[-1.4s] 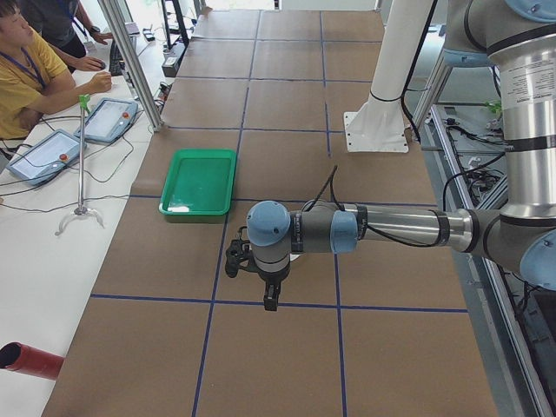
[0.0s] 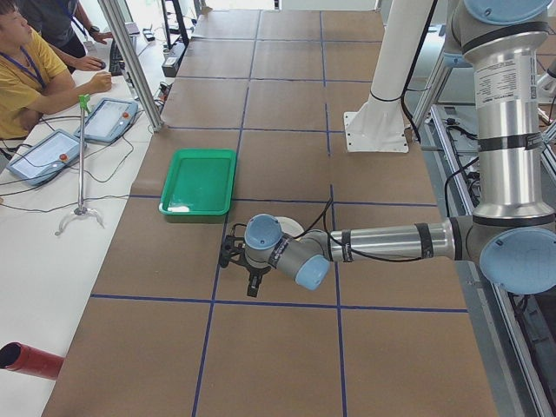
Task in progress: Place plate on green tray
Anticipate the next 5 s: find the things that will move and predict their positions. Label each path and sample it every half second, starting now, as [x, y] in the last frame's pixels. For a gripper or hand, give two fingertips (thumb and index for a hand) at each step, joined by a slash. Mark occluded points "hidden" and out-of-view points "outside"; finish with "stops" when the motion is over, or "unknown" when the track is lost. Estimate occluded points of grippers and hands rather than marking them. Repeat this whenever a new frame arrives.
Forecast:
white plate with yellow utensil: [281, 240] [281, 240] [281, 239] [280, 236] [277, 230] [255, 196] [234, 170] [219, 174] [204, 178] stops
black robot gripper: [251, 296]/[255, 290] [261, 287]/[263, 281] [267, 278]/[269, 273] [269, 271]/[272, 268] [267, 260]/[271, 259] [238, 224]/[241, 222] [211, 195]/[214, 193] [198, 196]/[201, 194] [185, 197]/[187, 195] [190, 200]/[194, 198] [196, 205]/[201, 203]
hand (person in dark shirt) on the left: [98, 61]/[104, 66] [98, 61]/[104, 66] [98, 61]/[104, 66] [98, 61]/[104, 66] [98, 61]/[104, 66] [98, 60]/[104, 66] [98, 60]/[104, 65] [98, 60]/[104, 65] [98, 60]/[104, 65] [106, 55]/[112, 60] [112, 50]/[119, 55]
hand (person in dark shirt) on the right: [106, 43]/[115, 37] [106, 43]/[115, 37] [106, 43]/[115, 37] [106, 43]/[115, 37] [105, 44]/[114, 38] [100, 45]/[108, 42] stops

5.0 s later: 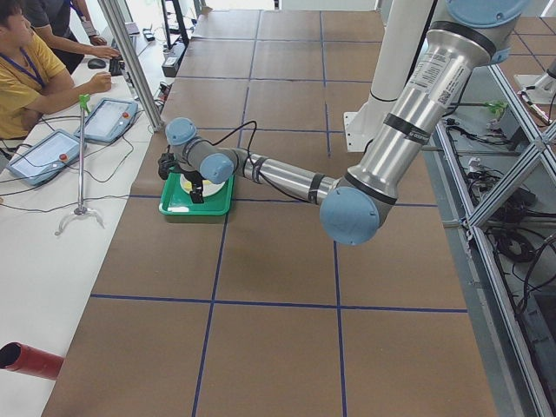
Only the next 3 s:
black robot gripper: [195, 203]/[201, 202] [217, 252]/[221, 248] [234, 283]/[238, 277] [249, 301]/[252, 295] [262, 318]/[264, 311] stops
hand (person in yellow shirt) on the left: [109, 74]/[110, 79] [108, 74]/[110, 79] [99, 71]/[102, 77] [84, 68]/[88, 73] [70, 68]/[75, 72] [58, 96]/[67, 96] [76, 92]/[79, 108]
hand (person in dark shirt) on the left: [113, 50]/[120, 55] [97, 50]/[102, 55] [91, 50]/[95, 55] [92, 50]/[96, 55] [97, 47]/[101, 51] [136, 21]/[139, 20] [112, 15]/[117, 19]
hand (person in dark shirt) on the right: [98, 45]/[105, 45] [96, 46]/[103, 46] [96, 46]/[103, 46] [96, 45]/[103, 45] [102, 43]/[109, 44] [143, 36]/[154, 34] [129, 19]/[136, 20]

